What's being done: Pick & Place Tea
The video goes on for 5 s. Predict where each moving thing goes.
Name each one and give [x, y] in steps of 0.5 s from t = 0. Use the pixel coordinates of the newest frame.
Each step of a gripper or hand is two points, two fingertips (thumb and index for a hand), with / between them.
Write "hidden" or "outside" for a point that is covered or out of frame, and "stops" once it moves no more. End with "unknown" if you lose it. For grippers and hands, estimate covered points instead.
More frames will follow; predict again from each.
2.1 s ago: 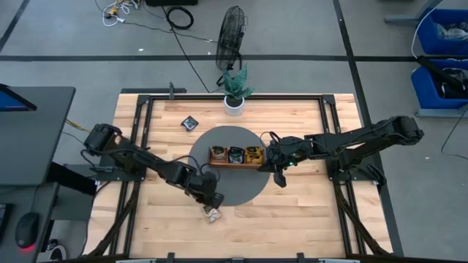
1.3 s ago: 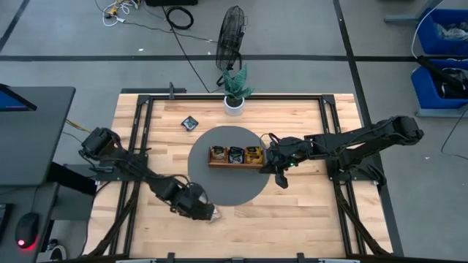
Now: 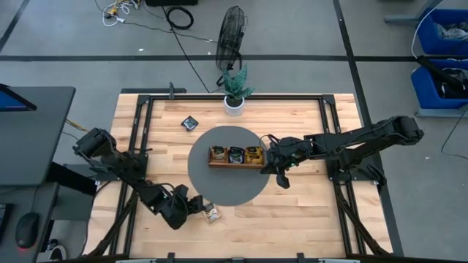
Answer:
beige tea packet: [212, 213] [212, 213] [218, 214] [222, 214] [228, 219] [234, 206] [239, 188] [245, 171] [249, 163] [253, 154] [256, 146]
robot's left gripper: [197, 211]/[205, 208] [202, 208]/[210, 206] [205, 215]/[208, 214] [211, 215]/[211, 215] [221, 220]/[221, 220] [229, 220]/[229, 220] [224, 194]/[224, 194] [233, 170]/[233, 170] [235, 166]/[235, 166] [239, 160]/[239, 162] [231, 123]/[237, 130]
robot's right gripper: [261, 173]/[261, 173] [260, 171]/[260, 170] [260, 169]/[260, 169] [260, 169]/[260, 168] [260, 170]/[260, 170] [259, 175]/[259, 174] [257, 176]/[256, 172] [255, 175]/[253, 166] [253, 172]/[252, 166] [252, 168]/[252, 168] [259, 150]/[259, 150]

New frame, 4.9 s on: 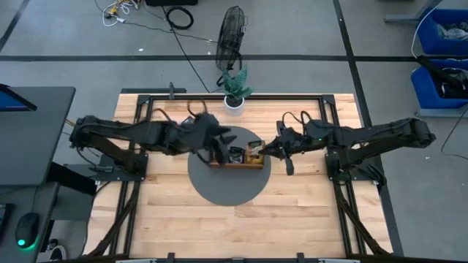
beige tea packet: [256, 148] [254, 141] [252, 137] [250, 138] [249, 136] [249, 136] [235, 146] [229, 148] [223, 151] [218, 153] [218, 153]
robot's left gripper: [231, 129]/[236, 136] [238, 122]/[244, 129] [242, 125]/[247, 133] [242, 125]/[246, 132] [244, 126]/[245, 129] [244, 130]/[244, 130] [234, 138]/[234, 138] [226, 145]/[226, 145] [219, 150]/[219, 150] [216, 148]/[216, 148] [214, 146]/[214, 146]
robot's right gripper: [258, 152]/[258, 152] [258, 145]/[258, 145] [253, 143]/[253, 143] [251, 143]/[251, 143] [250, 142]/[250, 142] [250, 142]/[250, 141] [261, 146]/[261, 137] [265, 143]/[266, 133] [267, 146]/[268, 137] [267, 142]/[269, 133] [267, 136]/[270, 129]

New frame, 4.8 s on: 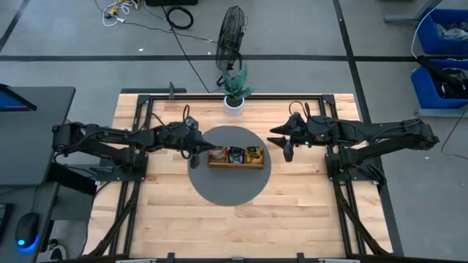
robot's left gripper: [214, 147]/[214, 147] [215, 150]/[215, 150] [217, 149]/[217, 149] [217, 147]/[217, 152] [215, 131]/[217, 135] [204, 118]/[206, 118] [186, 123]/[189, 120] [177, 125]/[181, 123] [181, 123]/[185, 120] [178, 126]/[182, 124] [183, 125]/[188, 122]

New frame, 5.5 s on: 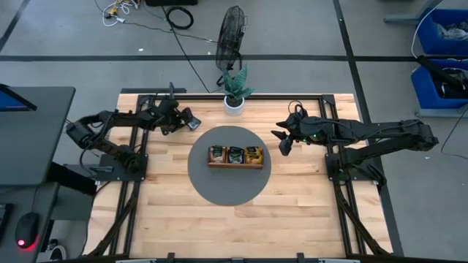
dark blue tea packet: [193, 123] [194, 124] [198, 118] [204, 112] [208, 109] [212, 107] [213, 108] [213, 109] [218, 116] [226, 127] [234, 138]
robot's left gripper: [184, 126]/[192, 121] [187, 128]/[191, 126] [194, 125]/[195, 124] [197, 107]/[198, 107] [206, 108]/[206, 108] [208, 104]/[209, 105] [209, 107]/[209, 107] [209, 108]/[210, 108] [210, 109]/[210, 110] [207, 113]/[209, 116] [199, 106]/[201, 108]
robot's right gripper: [271, 131]/[276, 124] [271, 131]/[276, 124] [270, 130]/[275, 123] [264, 117]/[268, 113] [253, 104]/[255, 102] [228, 104]/[231, 99] [221, 109]/[224, 104] [216, 114]/[219, 110] [219, 113]/[219, 113] [235, 118]/[235, 118] [243, 131]/[243, 131]

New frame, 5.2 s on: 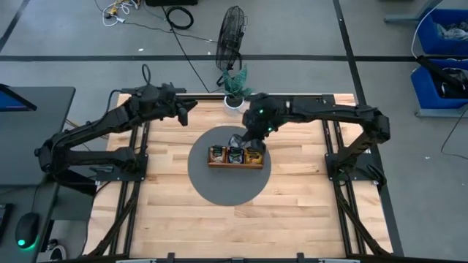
dark blue tea packet: [237, 142] [236, 148] [236, 153] hidden [236, 156] stops
robot's left gripper: [195, 101]/[198, 103] [194, 100]/[197, 101] [194, 100]/[197, 101] [194, 100]/[196, 102] [194, 100]/[196, 102] [194, 101]/[196, 103] [205, 120]/[205, 120] [209, 139]/[209, 139] [201, 148]/[201, 148] [189, 140]/[189, 140] [174, 133]/[174, 134]
robot's right gripper: [243, 139]/[243, 139] [241, 152]/[241, 152] [240, 152]/[240, 152] [241, 161]/[241, 161] [239, 161]/[239, 158] [236, 160]/[237, 153] [234, 141]/[234, 141] [262, 140]/[262, 140] [280, 147]/[280, 147] [289, 145]/[289, 145] [298, 142]/[298, 142]

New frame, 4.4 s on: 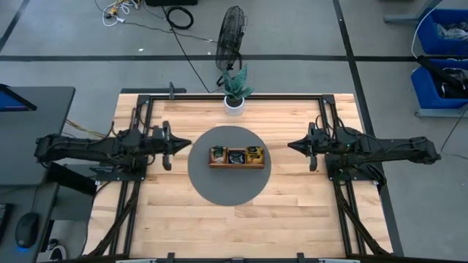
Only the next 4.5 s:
human hand: outside outside outside outside outside outside outside outside [0, 252]/[2, 234] [1, 246]/[14, 225]
robot's left gripper: [192, 142]/[192, 142] [176, 134]/[176, 134] [176, 137]/[176, 137] [181, 142]/[181, 142] [184, 145]/[184, 145] stops

